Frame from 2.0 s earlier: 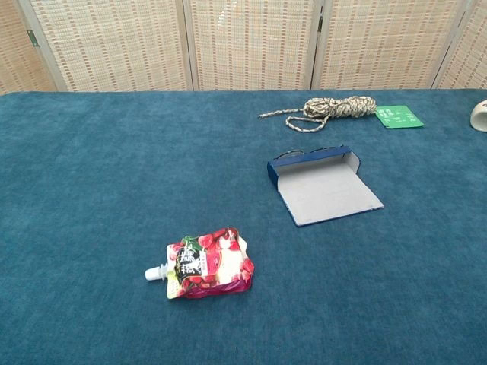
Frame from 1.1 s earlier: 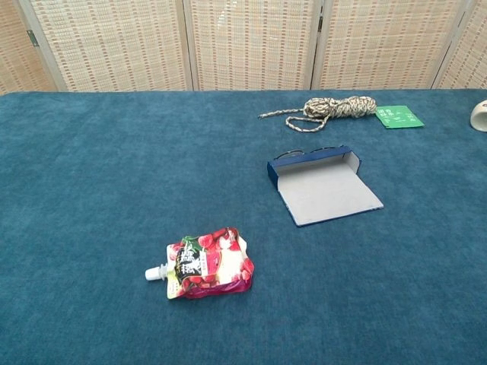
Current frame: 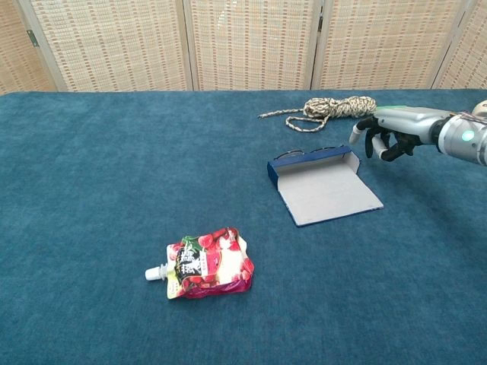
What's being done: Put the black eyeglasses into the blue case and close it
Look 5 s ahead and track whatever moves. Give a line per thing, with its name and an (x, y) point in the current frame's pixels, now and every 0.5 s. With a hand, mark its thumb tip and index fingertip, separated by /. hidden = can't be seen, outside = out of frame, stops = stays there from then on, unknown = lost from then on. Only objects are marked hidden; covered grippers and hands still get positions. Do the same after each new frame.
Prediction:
black eyeglasses: (308, 157) (288, 161) (284, 167) (284, 167) (284, 167) (284, 167) (293, 163) (292, 163) (292, 163) (292, 160) (296, 148)
blue glasses case: (322, 186) (309, 195) (294, 216) stops
five-fingered robot hand: (374, 140)/(352, 142) (340, 147)/(317, 150) (342, 162)/(314, 166) (345, 152)/(317, 115) (293, 160)/(282, 132) (279, 168)/(272, 138) (291, 163)/(286, 135) (290, 165)/(284, 145) (293, 165)/(290, 156) (292, 162)/(291, 155) (293, 147)/(293, 141)

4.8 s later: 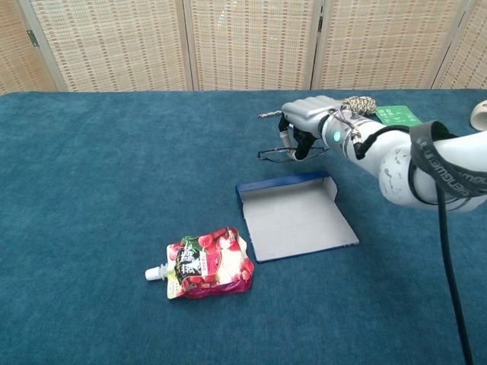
black eyeglasses: (292, 154) (303, 138) (301, 170) (299, 194) (299, 203) (296, 211) (294, 212) (288, 206) (282, 200) (287, 193) (290, 193)
five-fingered robot hand: (290, 154)/(289, 148) (298, 136)/(298, 129) (295, 169)/(292, 162) (293, 195)/(280, 179) (300, 198)/(258, 150) (298, 200)/(253, 136) (306, 206)/(257, 141) (299, 204)/(254, 143) (284, 201)/(245, 139) (285, 194)/(248, 132) (298, 194)/(257, 130)

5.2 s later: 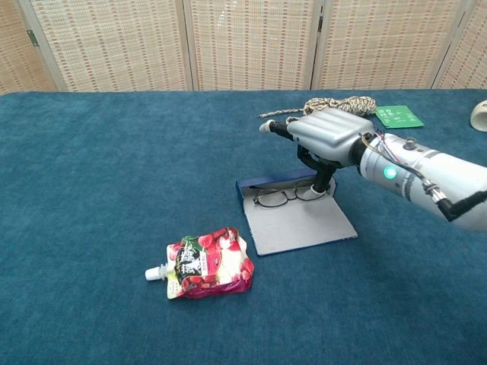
black eyeglasses: (290, 195) (290, 195) (290, 195) (288, 194) (281, 189) (272, 185) (272, 186) (285, 201) hidden hidden hidden
blue glasses case: (293, 211) (293, 211) (293, 211) (292, 210) (283, 201) (273, 189) (274, 190) (293, 201) (303, 215) (300, 220) (300, 220)
five-fingered robot hand: (304, 197)/(261, 132) (339, 230)/(301, 180) (344, 242)/(307, 193) (340, 243)/(304, 194) (323, 228)/(292, 188) (294, 202)/(275, 188) (293, 200)/(287, 195) (321, 189)/(314, 186) (313, 188)/(307, 187) (298, 194)/(277, 184) (298, 192)/(259, 160)

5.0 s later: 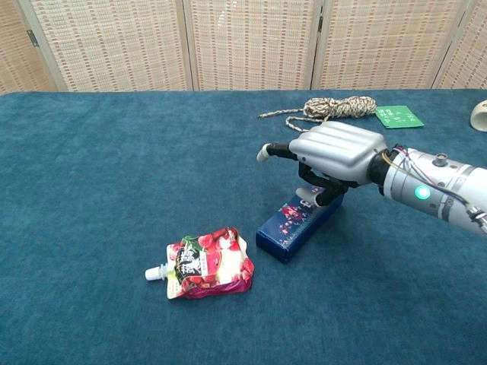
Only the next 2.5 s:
blue glasses case: (300, 220) (300, 220) (298, 208) (298, 189) stops
five-fingered robot hand: (298, 192)/(259, 160) (326, 229)/(272, 186) (317, 214)/(291, 186) (336, 188)/(296, 130) (433, 151)/(402, 92) outside

